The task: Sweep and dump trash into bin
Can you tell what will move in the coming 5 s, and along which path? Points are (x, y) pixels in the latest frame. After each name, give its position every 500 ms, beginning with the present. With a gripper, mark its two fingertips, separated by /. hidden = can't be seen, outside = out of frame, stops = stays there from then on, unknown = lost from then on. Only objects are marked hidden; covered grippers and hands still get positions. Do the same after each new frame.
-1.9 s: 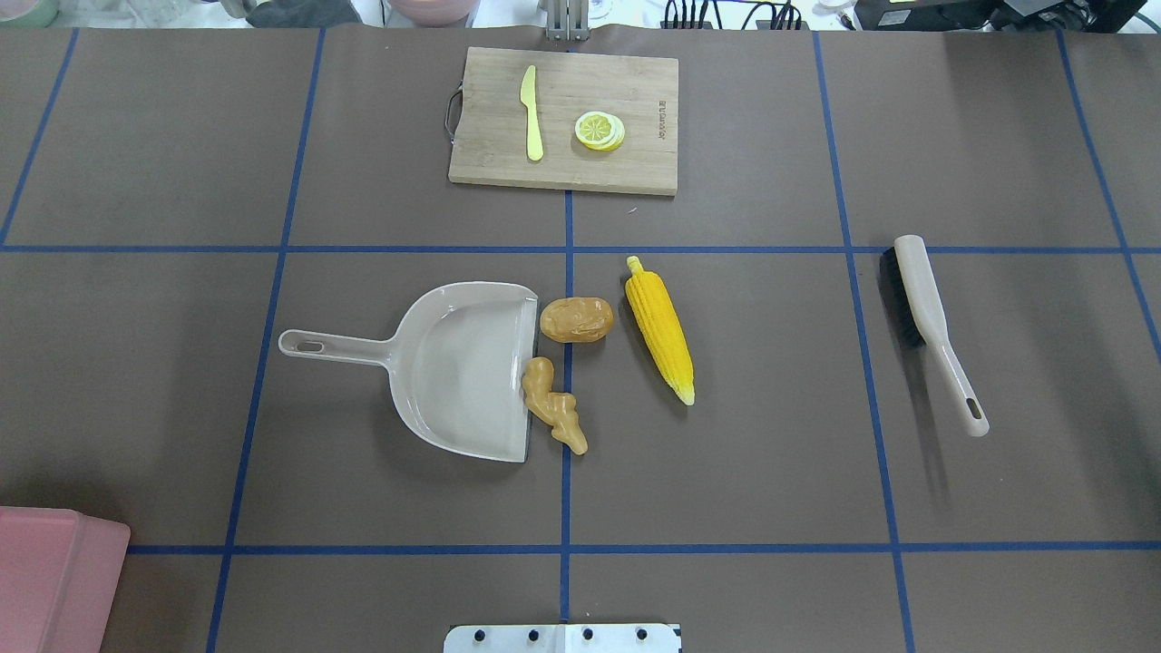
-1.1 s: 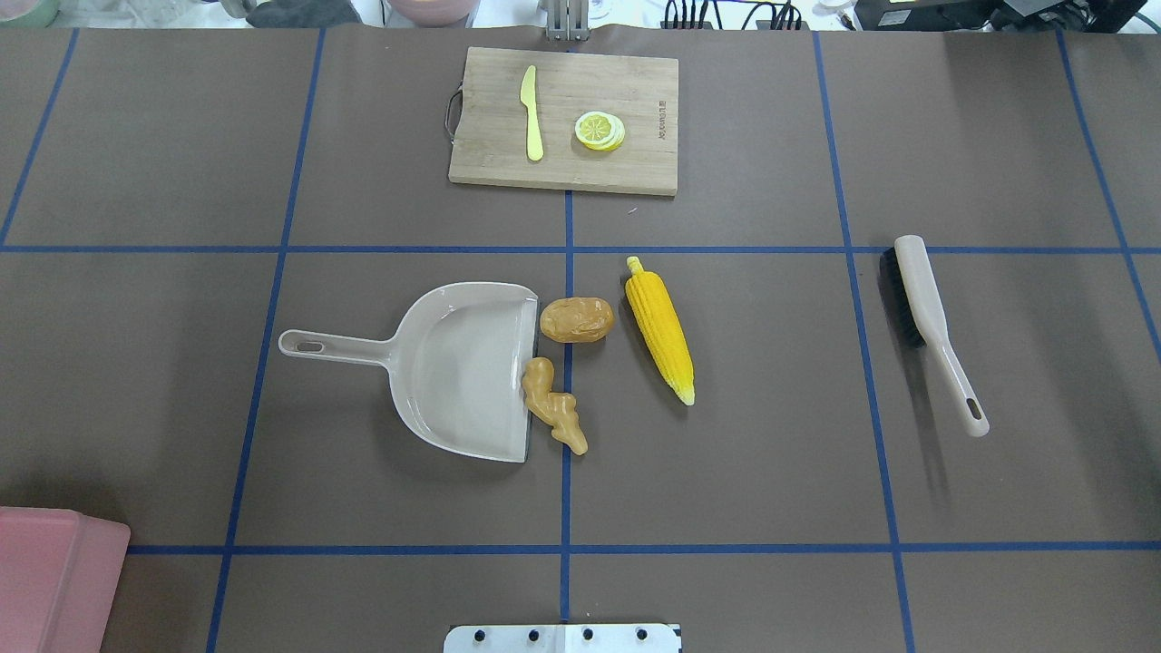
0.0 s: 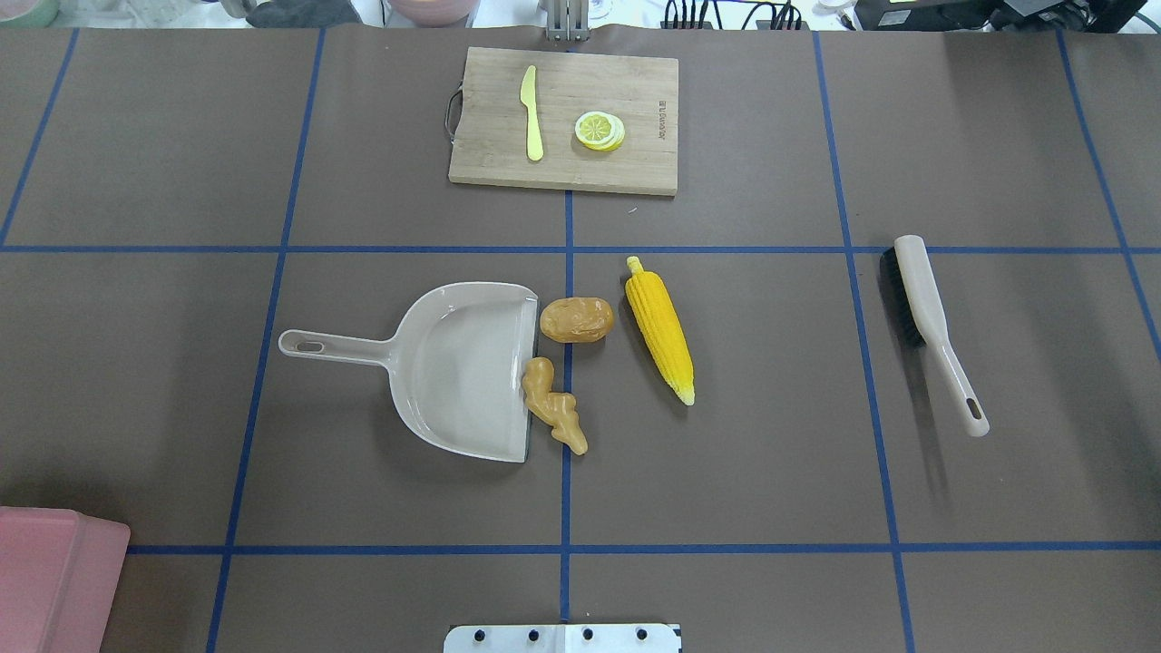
robot's left gripper: outside outside outside outside/(11, 297) (84, 252)/(85, 329) (204, 277)/(184, 353) (271, 281)/(253, 353) (310, 309)/(297, 379) (320, 305)/(310, 374) (331, 310)/(322, 377) (344, 320)/(335, 387)
robot's right gripper: outside outside outside (1096, 242)/outside (979, 305)/(1045, 296) (945, 341)/(1009, 328) (916, 357)/(977, 344) (903, 371)/(964, 361) (903, 380)/(966, 372) (914, 386)/(965, 381) (935, 395)/(962, 392)

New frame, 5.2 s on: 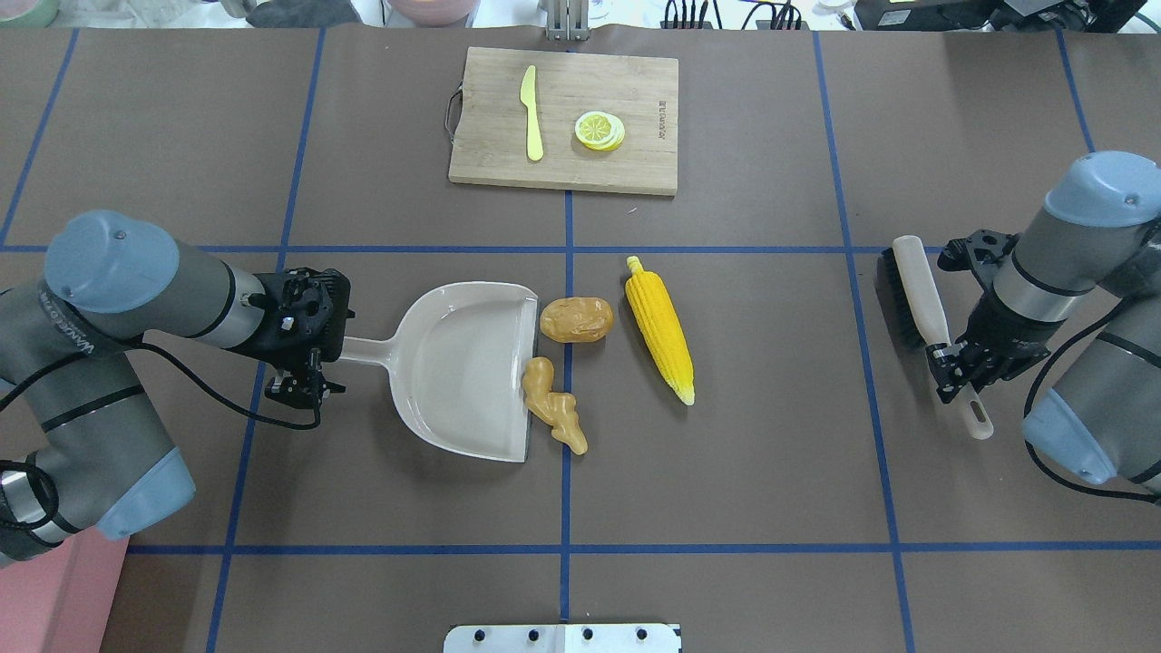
white brush with black bristles: (927, 326) (925, 325) (919, 315) (855, 289) (790, 299) (749, 318) (722, 322) (687, 332) (644, 343) (603, 363) (575, 373)
yellow corn cob: (660, 330) (660, 330) (660, 330) (660, 330) (660, 330) (660, 330) (660, 330) (645, 334) (609, 340) (570, 350) (540, 357)
brown potato: (577, 319) (577, 319) (577, 319) (577, 319) (577, 319) (577, 319) (577, 319) (577, 319) (559, 331) (532, 336) (499, 343)
ginger root: (553, 406) (553, 406) (553, 406) (553, 406) (553, 406) (553, 406) (553, 406) (553, 406) (553, 406) (550, 416) (524, 431)
robot's right gripper: (941, 397)/(960, 394) (938, 394)/(957, 392) (923, 379)/(942, 377) (865, 339)/(884, 337) (801, 379)/(820, 375) (768, 398)/(787, 393) (736, 394)/(755, 389) (700, 407)/(719, 402) (656, 412)/(676, 408) (615, 435)/(635, 432) (578, 444)/(599, 441)

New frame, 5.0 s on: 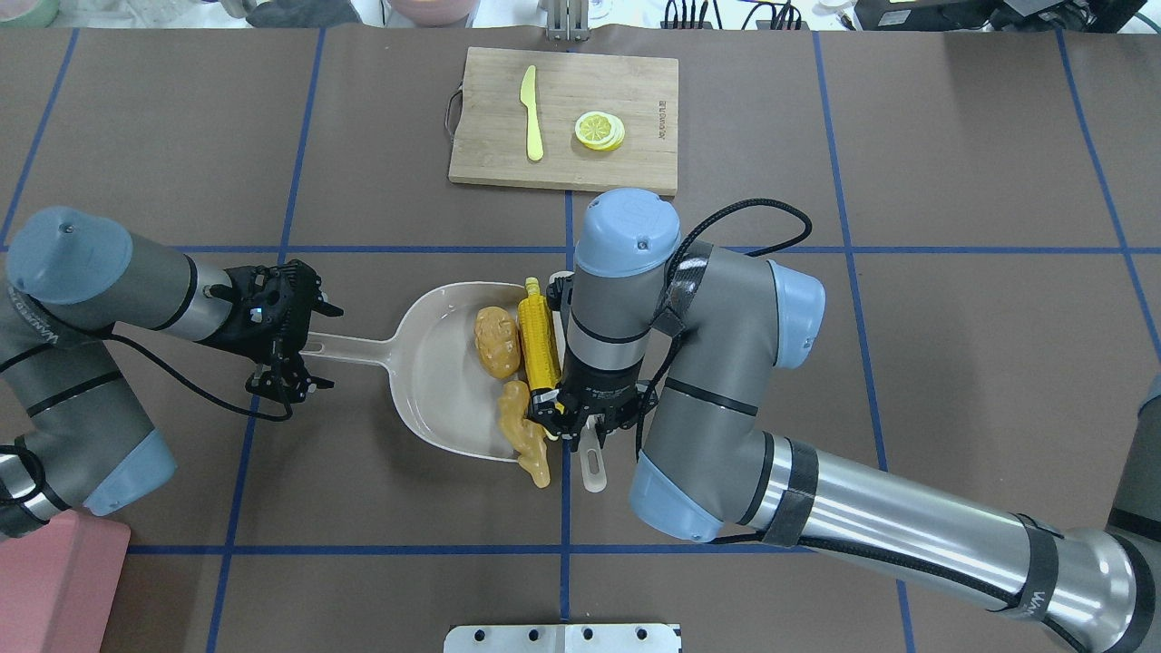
white dustpan: (450, 368) (448, 368) (448, 368) (448, 368) (448, 368) (448, 368) (448, 368) (448, 368) (451, 354) (453, 346) (400, 342)
white brush with black bristles: (573, 374) (552, 387) (530, 389) (514, 392) (498, 389) (491, 395) (481, 374) (568, 324) (675, 290) (739, 278) (829, 278)
yellow corn cob: (539, 357) (517, 362) (494, 370) (482, 370) (475, 370) (474, 370) (475, 370) (477, 370) (479, 353) (479, 344) (427, 339)
brown potato: (497, 343) (475, 341) (450, 345) (439, 345) (435, 347) (434, 348) (434, 348) (434, 348) (434, 339) (432, 332) (377, 330)
ginger root: (522, 432) (486, 435) (464, 431) (448, 428) (441, 426) (439, 425) (441, 424) (442, 424) (449, 410) (453, 402) (405, 400)
robot's left gripper: (338, 319)/(328, 384) (338, 319)/(328, 384) (336, 320)/(326, 385) (336, 320)/(326, 385) (337, 320)/(327, 385) (337, 320)/(328, 384) (338, 321)/(329, 383) (341, 325)/(334, 379) (345, 335)/(343, 367) (345, 339)/(344, 363) (332, 330)/(332, 354)
robot's right gripper: (576, 445)/(597, 442) (550, 464)/(570, 462) (523, 466)/(544, 465) (502, 469)/(523, 469) (482, 467)/(503, 468) (467, 472)/(488, 474) (456, 458)/(478, 461) (554, 410)/(575, 414) (667, 376)/(689, 378) (754, 362)/(776, 362) (888, 335)/(911, 333)

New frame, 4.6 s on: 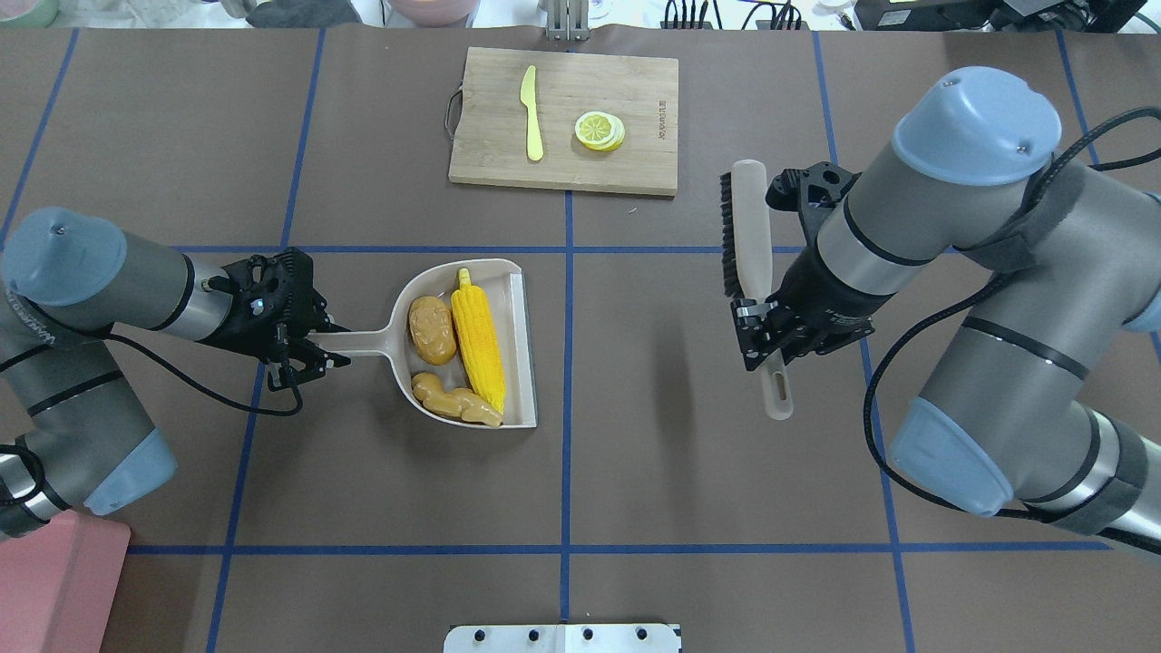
white dustpan: (453, 345) (384, 341) (314, 337) (216, 333) (99, 335) (4, 366) hidden hidden hidden hidden hidden
white brush with black bristles: (753, 276) (853, 279) (953, 282) (1025, 304) (1067, 339) (1080, 358) (1098, 376) (1115, 409) (1118, 424) (1106, 441) (1099, 445)
yellow corn cob: (479, 343) (411, 338) (344, 334) (250, 326) (132, 325) (16, 357) hidden hidden hidden hidden hidden
brown potato: (432, 330) (360, 330) (288, 330) (189, 331) (93, 332) hidden hidden hidden hidden hidden hidden
ginger root: (453, 401) (390, 399) (326, 398) (236, 395) (122, 396) (9, 417) hidden hidden hidden hidden hidden
robot's left gripper: (345, 338)/(344, 361) (320, 329)/(321, 354) (228, 350)/(231, 375) (94, 381)/(102, 406) outside outside outside outside outside outside outside
robot's right gripper: (783, 354)/(805, 354) (912, 334)/(936, 331) (988, 351)/(1011, 347) (1048, 393)/(1069, 392) (1085, 424)/(1104, 423) (1095, 436)/(1114, 433) (1117, 457)/(1136, 455) (1137, 493)/(1156, 493) (1140, 508)/(1159, 507) (1133, 521)/(1152, 520) (1127, 526)/(1146, 525)

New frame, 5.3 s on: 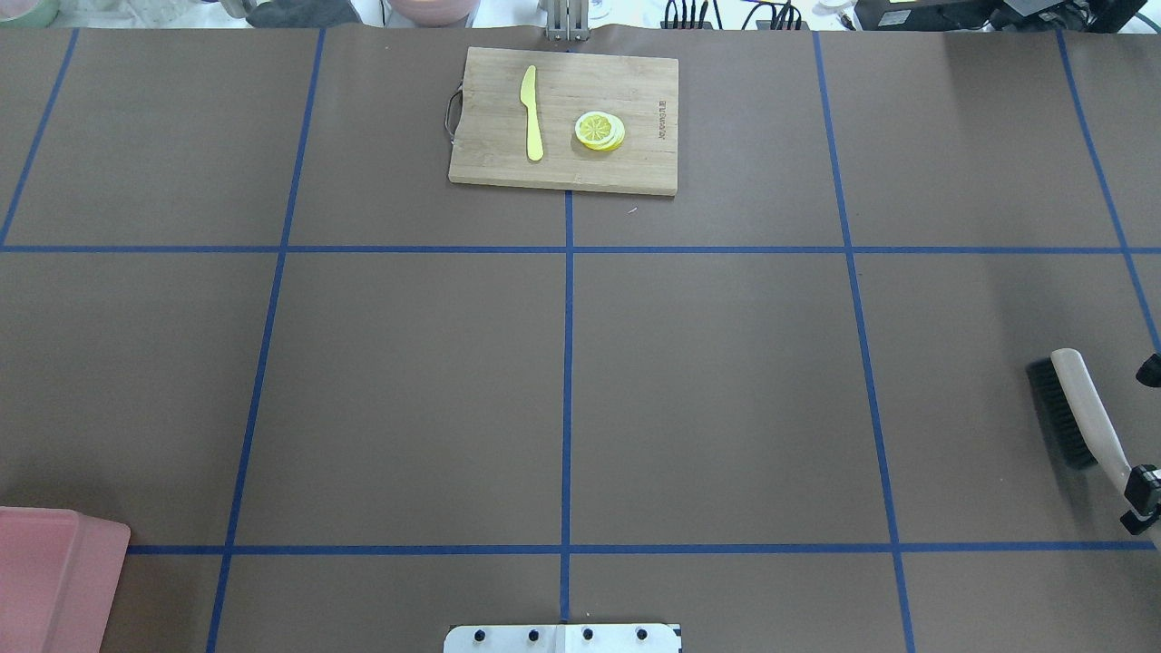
white dustpan: hidden hidden hidden hidden (4, 544) (49, 444) (198, 379) (313, 367) (428, 337) (439, 341) (444, 355)
robot's left gripper: outside outside outside outside outside outside (55, 380)/(54, 411) (254, 347)/(250, 374) (321, 316)/(316, 341) (342, 321)/(337, 344) (344, 326)/(338, 350)
robot's right gripper: (1120, 527)/(1150, 525) (1112, 526)/(1158, 523) (1105, 520)/outside (1108, 498)/outside (1147, 436)/outside outside outside outside stops

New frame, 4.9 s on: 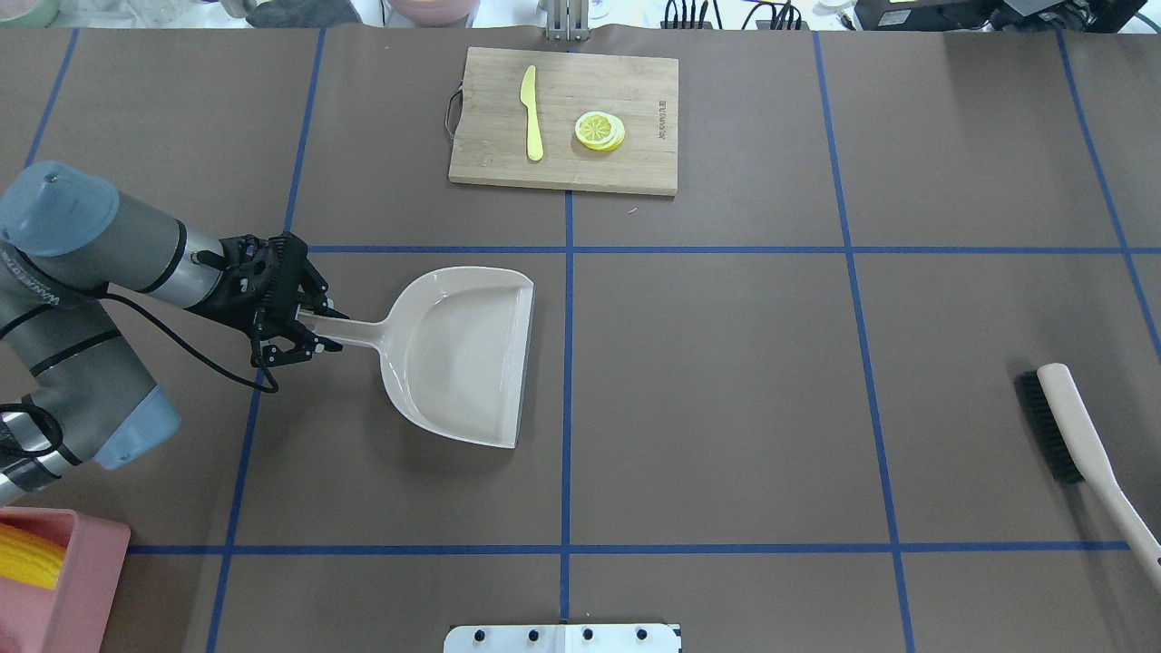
robot's left gripper: (344, 326)/(338, 349) (345, 320)/(335, 359) (323, 290)/(306, 357) (162, 237)/(162, 312) outside/(35, 282) outside outside outside outside outside outside

